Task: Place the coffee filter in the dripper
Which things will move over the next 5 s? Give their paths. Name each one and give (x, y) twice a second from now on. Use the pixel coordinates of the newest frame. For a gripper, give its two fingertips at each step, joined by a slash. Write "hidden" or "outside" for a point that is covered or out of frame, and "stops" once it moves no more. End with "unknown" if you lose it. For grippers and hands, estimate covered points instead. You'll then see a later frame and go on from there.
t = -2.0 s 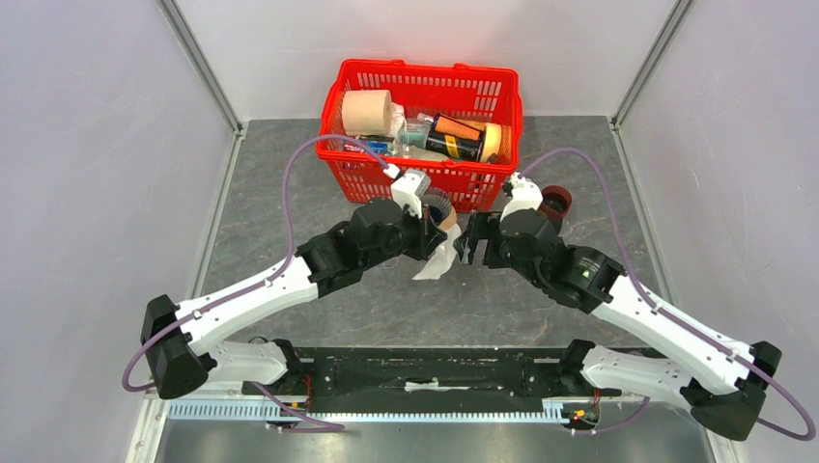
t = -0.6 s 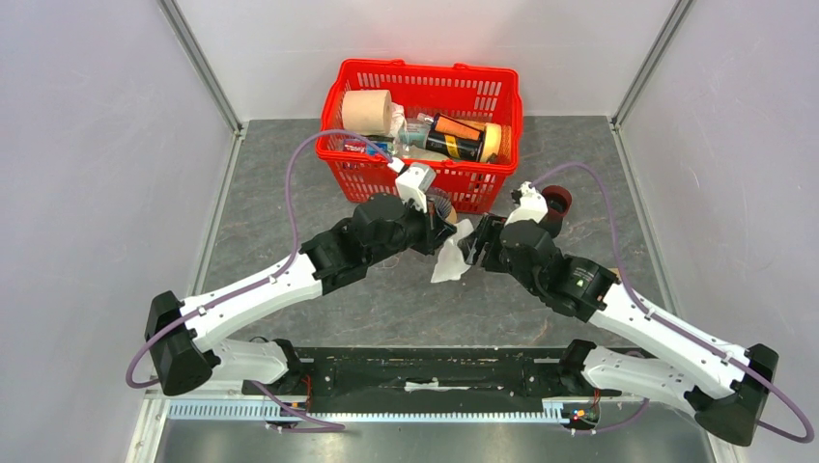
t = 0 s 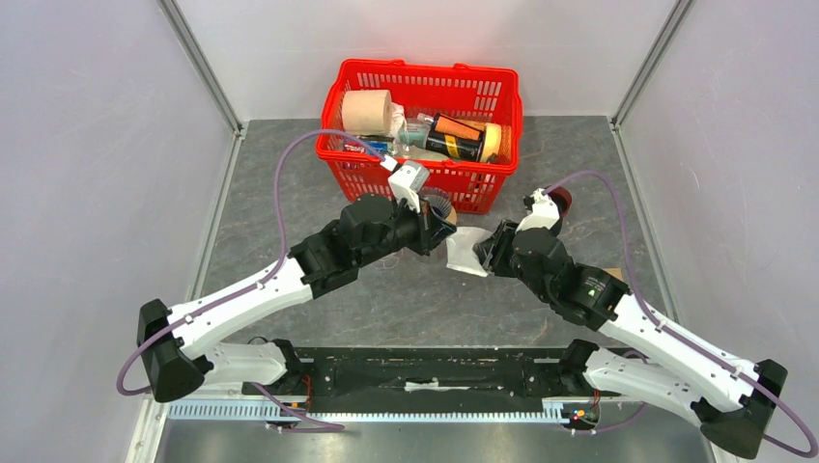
white paper coffee filter: (468, 251) (496, 281) (495, 283) (498, 283) (504, 284) (500, 270) (487, 244) (472, 231) (463, 229) (460, 228) (450, 220)
robot's left gripper: (455, 226)/(455, 226) (449, 226)/(449, 226) (397, 240)/(426, 250) (357, 256)/(389, 260) (355, 256)/(388, 259) (352, 255)/(385, 258) (412, 239)/(442, 244) (441, 232)/(473, 235) (450, 235)/(451, 235) (444, 232)/(444, 232) (429, 220)/(456, 223)
robot's right gripper: (476, 246)/(489, 247) (487, 246)/(487, 246) (474, 263)/(511, 263) (482, 275)/(516, 273) (492, 277)/(509, 276) (510, 269)/(510, 269) (498, 240)/(498, 240) (481, 226)/(481, 226) (484, 222)/(484, 222) (487, 224)/(487, 224) (470, 207)/(470, 207)

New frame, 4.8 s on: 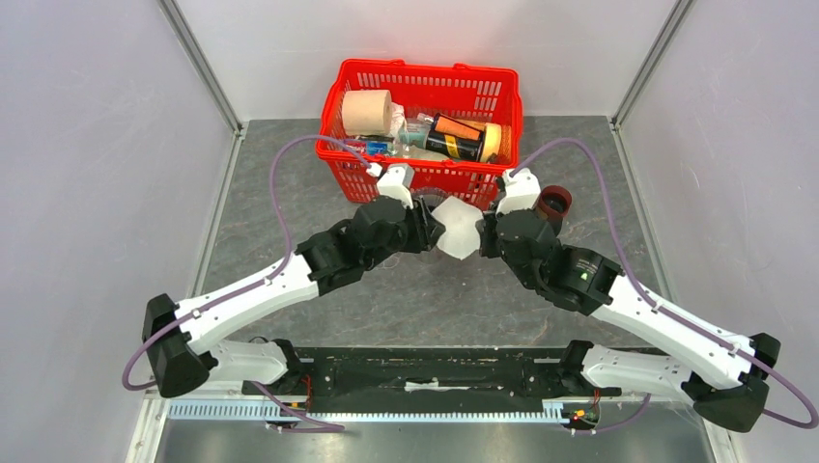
white paper coffee filter: (457, 228) (439, 207) (429, 194) (436, 196) (429, 198) stops
robot's left gripper: (432, 226)/(444, 226) (406, 210)/(438, 212) (371, 200)/(406, 198) (367, 203)/(403, 199) (372, 205)/(407, 203) (375, 206)/(409, 204) (358, 215)/(393, 212) (329, 239)/(365, 233) (325, 243)/(361, 237) stops
robot's right gripper: (478, 222)/(478, 222) (453, 187)/(453, 187) (451, 185)/(451, 185) (453, 195)/(453, 195) (449, 197)/(452, 197) (441, 197)/(462, 197) (433, 183)/(450, 179) (426, 200)/(429, 199) (428, 207)/(429, 206) (428, 213)/(430, 212) (428, 217)/(430, 217)

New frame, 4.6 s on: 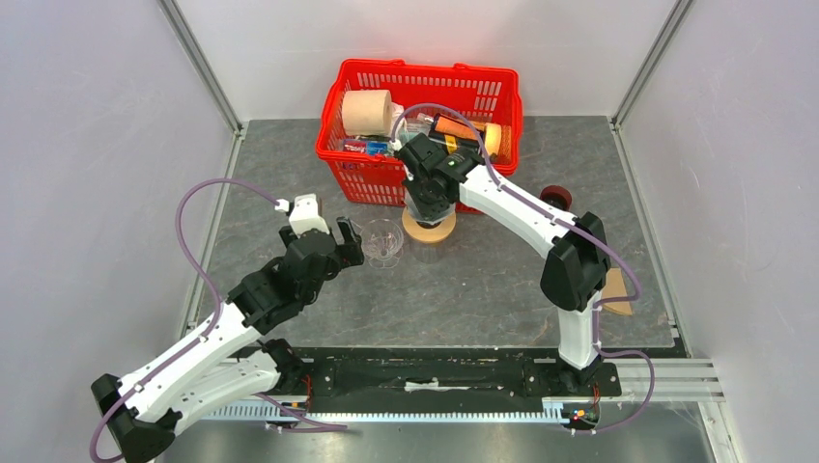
robot's right gripper: (428, 215)/(429, 214) (428, 218)/(430, 217) (428, 219)/(429, 218) (426, 218)/(429, 216) (426, 218)/(429, 216) (427, 216)/(429, 216) (427, 212)/(428, 211) (426, 210)/(429, 208) (431, 193)/(435, 190) (483, 175)/(526, 168) (561, 193)/(600, 208)

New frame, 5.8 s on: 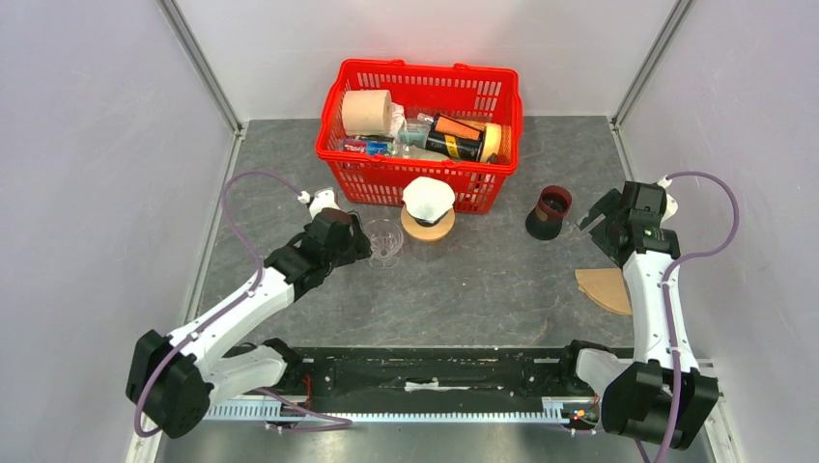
clear glass dripper: (381, 242) (381, 242) (387, 244) (377, 258) (418, 312) (426, 330) (425, 330) (427, 329) (429, 331) (436, 304) (475, 243)
robot's left gripper: (342, 249)/(368, 242) (360, 254)/(375, 249) (368, 248)/(369, 247) (358, 256)/(358, 256) (403, 300)/(403, 300) (424, 312)/(424, 312) (427, 306)/(427, 306) (429, 307)/(429, 307) (433, 304)/(430, 310) (422, 246)/(429, 285) (344, 199)/(382, 207)
robot's right gripper: (583, 226)/(610, 253) (583, 222)/(610, 250) (582, 222)/(609, 249) (570, 221)/(598, 245) (512, 217)/(537, 219) (469, 273)/(471, 246) (461, 317)/(450, 283) (450, 333)/(438, 306) (444, 316)/(443, 315) (452, 299)/(452, 295) (489, 245)/(492, 243)

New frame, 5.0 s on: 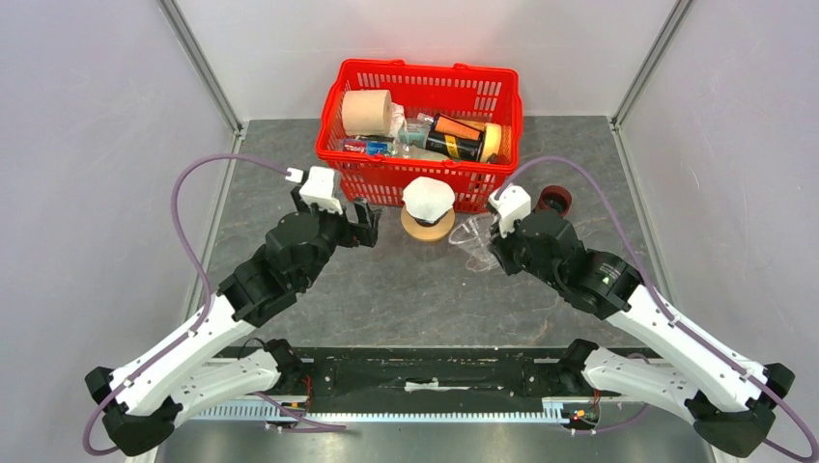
clear glass dripper: (476, 242) (546, 197) (554, 174) (567, 171) (564, 178) (562, 181) stops
robot's left gripper: (341, 200)/(380, 207) (316, 220)/(354, 215) (316, 223)/(352, 215) (314, 226)/(350, 218) (313, 227)/(349, 219) (316, 227)/(352, 220) (318, 227)/(353, 221) (318, 228)/(354, 221) (323, 232)/(359, 227) stops
robot's right gripper: (491, 243)/(494, 241) (555, 205)/(560, 205) (557, 186)/(561, 186) (567, 183)/(571, 184) (564, 190)/(567, 190) (560, 195)/(571, 197) (552, 201)/(578, 209) (559, 200)/(594, 219) (587, 239)/(620, 265) (614, 269)/(634, 302) (600, 280)/(617, 310)

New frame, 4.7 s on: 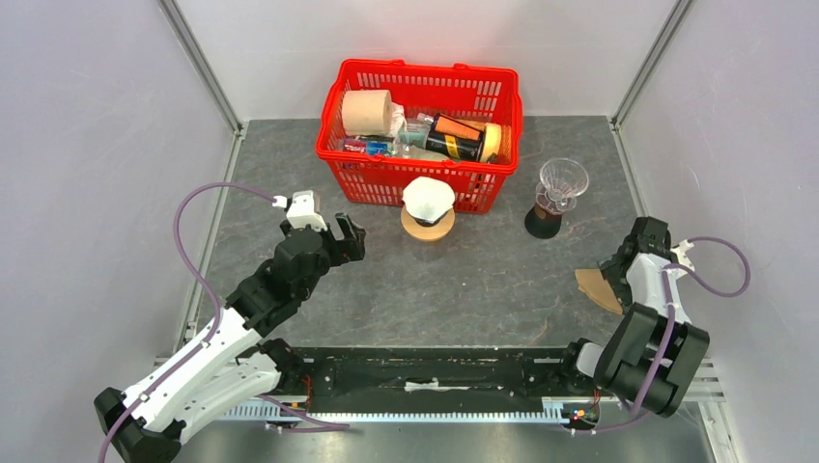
brown paper coffee filter: (605, 289) (605, 285) (606, 280) (592, 256) (571, 221) (546, 197) (510, 209) (473, 222) (444, 234) (442, 245) (442, 253)
robot's left gripper: (327, 234)/(362, 230) (326, 234)/(361, 229) (324, 234)/(359, 229) (323, 233)/(359, 228) (325, 234)/(360, 229) (348, 236)/(381, 236) (400, 232)/(425, 240) (439, 241)/(439, 241) (434, 238)/(434, 238) (432, 255)/(432, 255) (432, 255)/(432, 255)
robot's right gripper: (607, 279)/(625, 312) (602, 279)/(617, 307) (607, 282)/(615, 297) (607, 282)/(607, 282) (640, 209)/(640, 209) (533, 201)/(533, 201) (466, 236)/(467, 235) (451, 240)/(454, 238) (475, 242)/(514, 233) (466, 248)/(499, 235) (449, 263)/(475, 242)

